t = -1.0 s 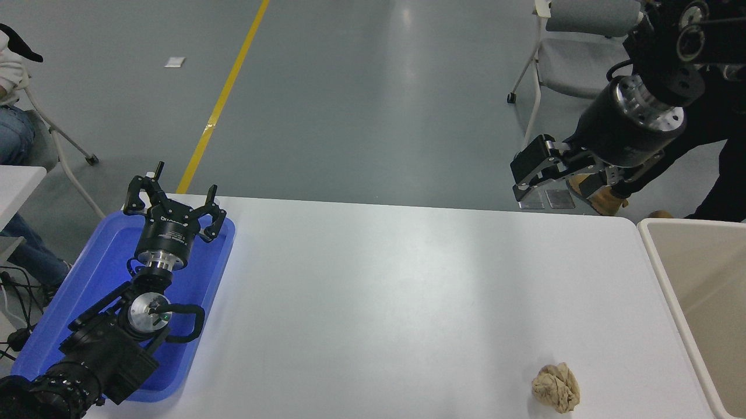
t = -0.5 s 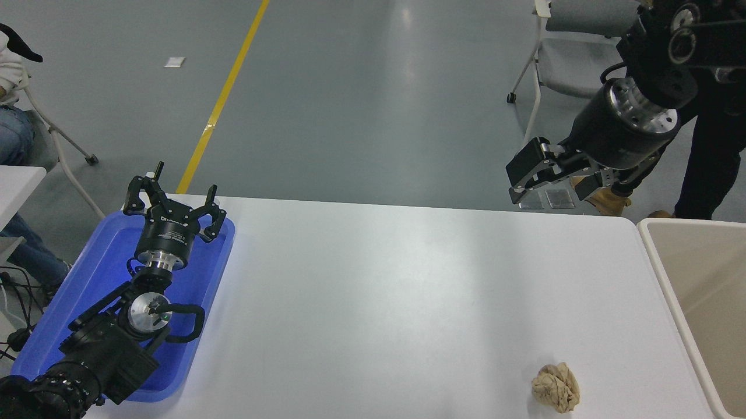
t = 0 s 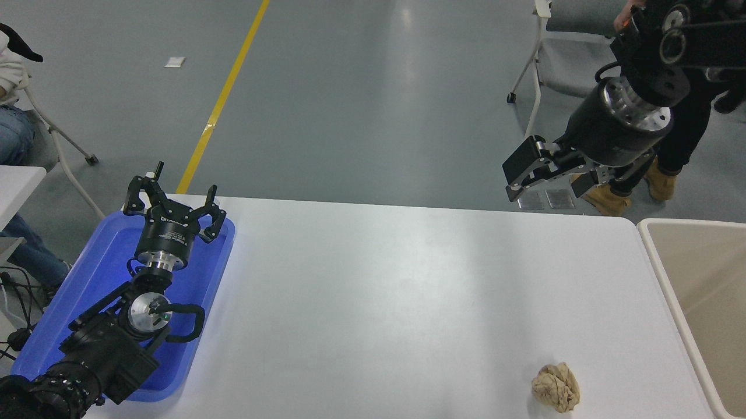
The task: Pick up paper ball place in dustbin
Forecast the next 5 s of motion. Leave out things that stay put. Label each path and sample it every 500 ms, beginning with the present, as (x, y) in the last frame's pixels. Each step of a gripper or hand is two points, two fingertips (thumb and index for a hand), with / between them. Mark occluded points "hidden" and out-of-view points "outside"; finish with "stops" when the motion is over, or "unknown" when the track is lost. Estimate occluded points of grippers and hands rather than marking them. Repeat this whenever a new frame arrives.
crumpled brown paper ball: (556, 388) (556, 388) (556, 388) (556, 388) (556, 388) (556, 388) (556, 388) (556, 388) (561, 389) (571, 372) (577, 288)
clear plastic bag: hidden hidden hidden hidden hidden hidden (681, 5) (676, 5) (671, 11) (646, 28) (614, 42)
standing person's hand: (625, 23)/(615, 29) outside outside outside outside (735, 44)/(733, 53) (734, 17)/(732, 24) outside outside (664, 11)/(657, 6) (623, 22)/(615, 19)
robot's right gripper: (514, 192)/(575, 189) (516, 178)/(575, 177) (541, 175)/(601, 177) (603, 213)/(666, 219) (582, 284)/(638, 292) (559, 333)/(611, 341) (541, 358)/(590, 366) (534, 374)/(582, 384) (548, 382)/(568, 386) (564, 365)/(564, 365) (571, 288)/(571, 288)

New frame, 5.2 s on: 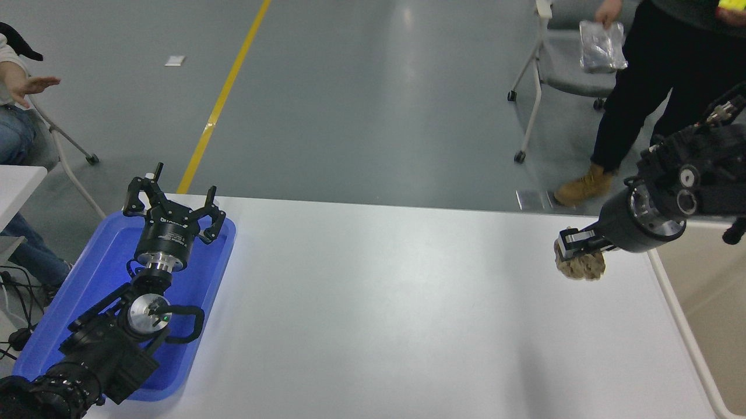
crumpled brown paper ball: (579, 257) (598, 184) (632, 142) (699, 159) (745, 178) hidden hidden hidden hidden hidden hidden
clear plastic bag: (603, 47) (615, 52) (603, 47) (602, 46) (603, 47) (603, 48) (604, 51) (664, 78) hidden hidden hidden
seated person's left hand: (28, 105)/(59, 81) (3, 113)/(16, 120) (45, 114)/(64, 100) (50, 112)/(65, 106) (46, 110)/(57, 116) (43, 110)/(55, 119) (34, 112)/(47, 118) stops
seated person's right hand: outside outside (14, 156)/(19, 161) (18, 153)/(22, 159) (32, 136)/(37, 142) (48, 113)/(55, 118) (44, 114)/(52, 120) (42, 117)/(50, 124) (44, 118)/(53, 125) (43, 117)/(53, 126) (39, 113)/(53, 122)
standing person's hand: (607, 26)/(599, 23) (606, 37)/(597, 35) (597, 30)/(589, 27) (594, 29)/(586, 26) (594, 31)/(586, 28) (596, 32)/(587, 29) (599, 32)/(589, 30) (653, 60)/(638, 58) (725, 102)/(711, 99) outside outside
robot's right gripper: (571, 251)/(571, 251) (588, 173)/(588, 173) (614, 137)/(614, 137) (721, 125)/(721, 125) outside outside outside outside outside outside/(732, 80) (715, 25)/(667, 70)

